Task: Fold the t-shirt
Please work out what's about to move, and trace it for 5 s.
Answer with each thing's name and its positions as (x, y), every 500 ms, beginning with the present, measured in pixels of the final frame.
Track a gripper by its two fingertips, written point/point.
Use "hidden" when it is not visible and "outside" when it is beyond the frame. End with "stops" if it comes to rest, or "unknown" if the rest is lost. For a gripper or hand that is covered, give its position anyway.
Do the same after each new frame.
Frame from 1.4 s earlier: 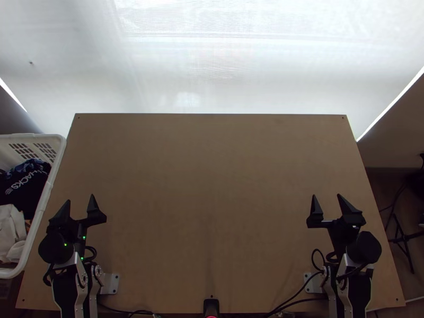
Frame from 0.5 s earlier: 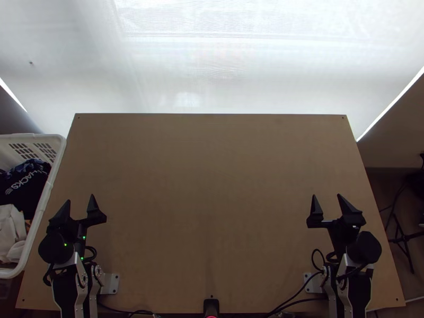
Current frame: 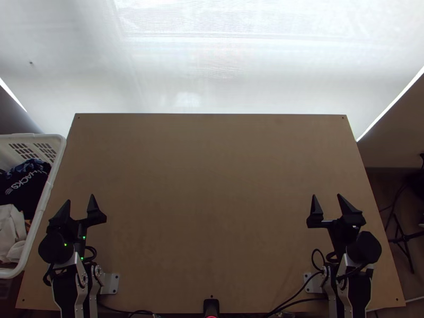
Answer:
robot's left gripper: (74, 202)/(98, 197) (74, 202)/(98, 197) (74, 202)/(98, 197) (74, 199)/(99, 195) (17, 182)/(49, 172) outside outside outside/(10, 222) (10, 233)/(10, 233) (3, 219)/(3, 219) (4, 225)/(22, 216)
robot's right gripper: (312, 195)/(338, 194) (312, 195)/(338, 194) (311, 195)/(338, 194) (311, 193)/(337, 192) (324, 169)/(353, 169) (328, 150)/(357, 152) (320, 165)/(349, 163) (318, 168)/(347, 167) (322, 161)/(352, 162) stops

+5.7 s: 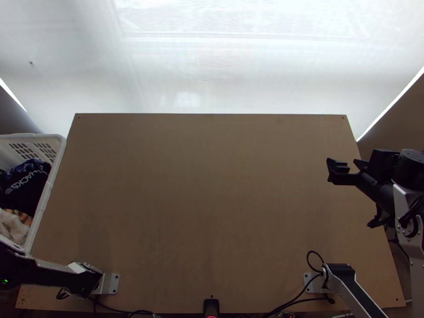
white printed t-shirt: (11, 229) (24, 174) (96, 174) (145, 188) (162, 191) (174, 185) (172, 178) (172, 180) (172, 180) (173, 180) (147, 171)
robot's left gripper: outside outside (89, 119)/(89, 119) (188, 150)/(188, 150) (247, 165)/(247, 165) (231, 131)/(253, 139) (126, 123)/(151, 123) (94, 159)/(118, 158) (94, 180)/(116, 178) (115, 183)/(120, 182) (99, 147)/(99, 147)
robot's right gripper: (324, 158)/(353, 160) (323, 161)/(351, 163) (321, 169)/(349, 169) (318, 175)/(346, 175) (318, 176)/(346, 176) (318, 176)/(346, 176) (318, 176)/(345, 177) (319, 177)/(346, 178) stops

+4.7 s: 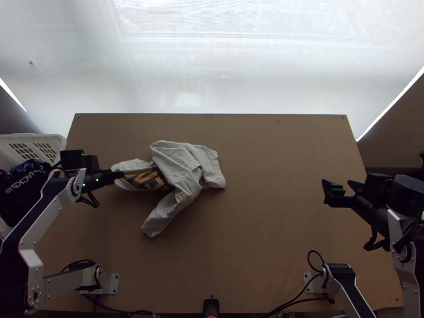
white printed t-shirt: (173, 180) (130, 166) (93, 170) (60, 200) (78, 182) (130, 184) (182, 189) stops
robot's left gripper: (116, 177)/(116, 177) (81, 128)/(81, 128) outside outside (55, 103)/(55, 103) (190, 139)/(190, 139) (262, 153)/(263, 153) (221, 122)/(243, 122) (146, 135)/(169, 132) (117, 151)/(140, 148) (104, 153)/(128, 149)
robot's right gripper: (320, 180)/(347, 181) (318, 180)/(346, 181) (317, 182)/(344, 183) (314, 184)/(341, 184) (312, 187)/(338, 186) (308, 186)/(334, 186) (311, 182)/(336, 183) (299, 184)/(324, 182) (254, 207)/(273, 199) (215, 204)/(231, 194) (195, 200)/(210, 190)

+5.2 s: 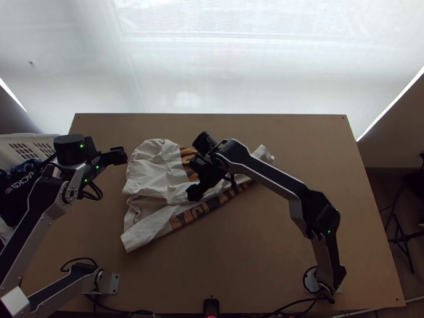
white printed t-shirt: (182, 189) (182, 189) (182, 189) (182, 189) (182, 188) (188, 186) (199, 183) (211, 180) (233, 178) (224, 193) (225, 206)
robot's left gripper: (102, 154)/(125, 149) (94, 157)/(117, 151) (88, 161)/(110, 153) (85, 161)/(107, 153) (85, 160)/(107, 152) (88, 159)/(109, 152) (94, 159)/(115, 152) (99, 159)/(120, 153) (105, 159)/(126, 153) (110, 161)/(131, 156) (116, 165)/(136, 160)
robot's right gripper: (188, 201)/(201, 189) (178, 210)/(185, 191) (171, 210)/(178, 192) (173, 205)/(178, 192) (176, 186)/(176, 185) (201, 146)/(201, 145) (241, 126)/(242, 125) (288, 112)/(288, 112) (294, 98)/(295, 97) (247, 174)/(247, 174) (268, 245)/(268, 244)

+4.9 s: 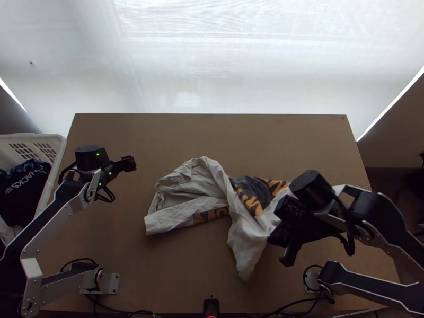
white printed t-shirt: (225, 206) (225, 205) (225, 205) (225, 205) (225, 205) (225, 205) (225, 205) (225, 204) (222, 199) (210, 175) (211, 139)
robot's left gripper: (114, 165)/(134, 160) (125, 164)/(145, 159) (156, 165)/(174, 166) (154, 171)/(171, 177) (158, 168)/(173, 178) (163, 164)/(178, 175) (166, 168)/(180, 180) (170, 165)/(183, 176) (173, 152)/(173, 152) (120, 110)/(120, 110) (75, 98)/(75, 98)
robot's right gripper: (265, 240)/(266, 240) (274, 246)/(274, 245) (271, 239)/(271, 238) (271, 233)/(271, 233) (269, 230)/(269, 229) (268, 229)/(269, 228) (267, 227)/(268, 226) (267, 227)/(267, 227) (267, 225)/(267, 225) (283, 166)/(284, 166) (336, 88)/(336, 88)

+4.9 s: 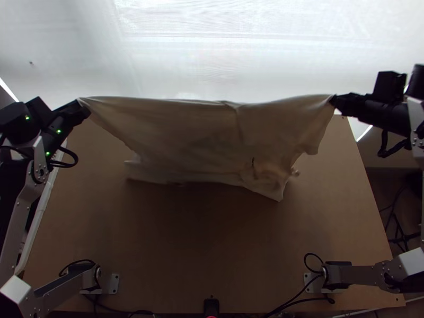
white printed t-shirt: (212, 140) (209, 134) (207, 156) (207, 203) (205, 213) (206, 202) (207, 167) (203, 123) (207, 214) (213, 204) (217, 198)
robot's left gripper: (82, 101)/(82, 101) (37, 88)/(37, 88) (3, 112)/(3, 112) outside (33, 158)/(33, 158) (87, 153)/(87, 153) (96, 106)/(96, 106) (23, 70)/(23, 70) outside (52, 112)/(52, 112) (129, 136)/(129, 136)
robot's right gripper: (327, 100)/(328, 100) (368, 54)/(368, 54) (399, 108)/(400, 108) (420, 166)/(421, 165) (360, 178)/(361, 178) (308, 151)/(308, 150) (315, 103)/(316, 102) (367, 86)/(368, 86) (418, 160)/(419, 159) (344, 111)/(344, 110) (301, 121)/(302, 121)

